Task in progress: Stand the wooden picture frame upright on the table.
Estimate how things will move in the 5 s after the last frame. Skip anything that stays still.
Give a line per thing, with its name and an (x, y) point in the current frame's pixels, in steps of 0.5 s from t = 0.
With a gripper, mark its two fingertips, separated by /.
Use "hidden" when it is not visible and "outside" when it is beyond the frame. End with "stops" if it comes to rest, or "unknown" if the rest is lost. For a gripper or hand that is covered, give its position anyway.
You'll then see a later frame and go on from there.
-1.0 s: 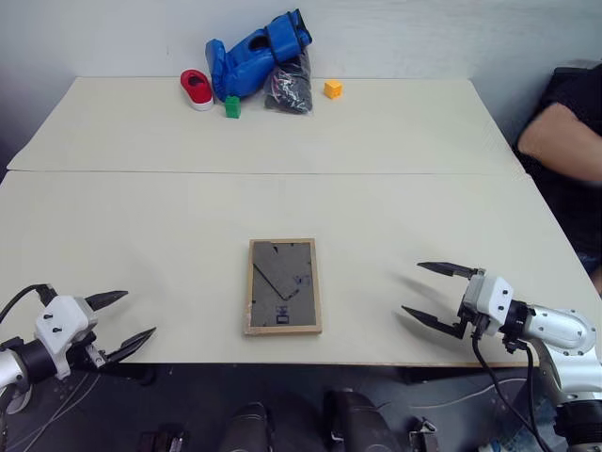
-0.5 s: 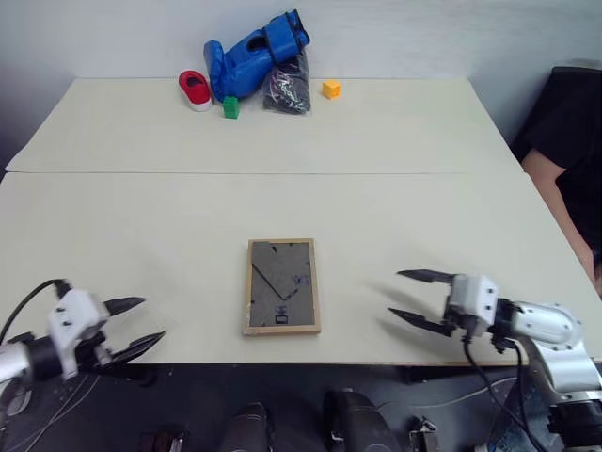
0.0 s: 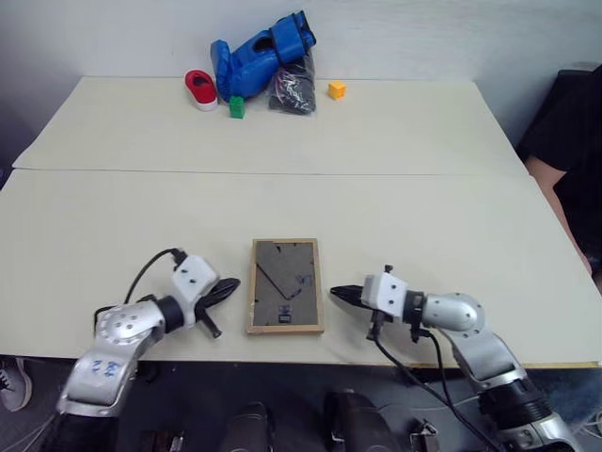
wooden picture frame: (283, 286) (303, 289) (302, 288) (300, 286) (296, 282) (295, 273) (292, 256) (296, 258) (300, 258) (276, 263) (289, 267)
left gripper: (239, 280)/(241, 282) (266, 278)/(267, 281) (271, 284)/(271, 289) (284, 288)/(280, 295) (298, 289)/(293, 297) (291, 288)/(287, 292) (281, 282)/(278, 276) (286, 284)/(282, 278) (291, 282)/(287, 277) (266, 282)/(263, 286) (280, 279)/(276, 286)
right gripper: (330, 289)/(330, 292) (349, 288)/(349, 290) (352, 288)/(352, 291) (341, 293)/(341, 296) (329, 297)/(329, 299) (335, 291)/(334, 302) (336, 249)/(330, 296) (290, 225)/(273, 280) (295, 260)/(297, 317) (354, 217)/(347, 272) (307, 223)/(303, 266)

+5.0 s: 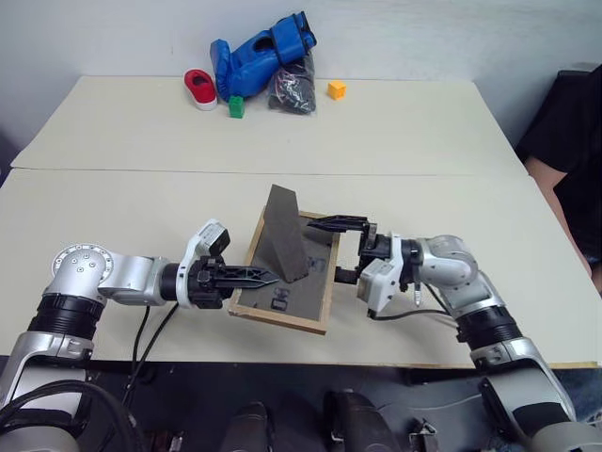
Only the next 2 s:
wooden picture frame: (289, 267) (299, 253) (313, 207) (332, 203) (333, 208)
left gripper: (280, 279)/(276, 286) (284, 255)/(279, 270) (184, 230)/(201, 241) (211, 246)/(225, 284) (213, 247)/(227, 287)
right gripper: (307, 223)/(303, 266) (312, 227)/(310, 244) (318, 198)/(314, 213) (334, 217)/(329, 224) (334, 221)/(328, 230)

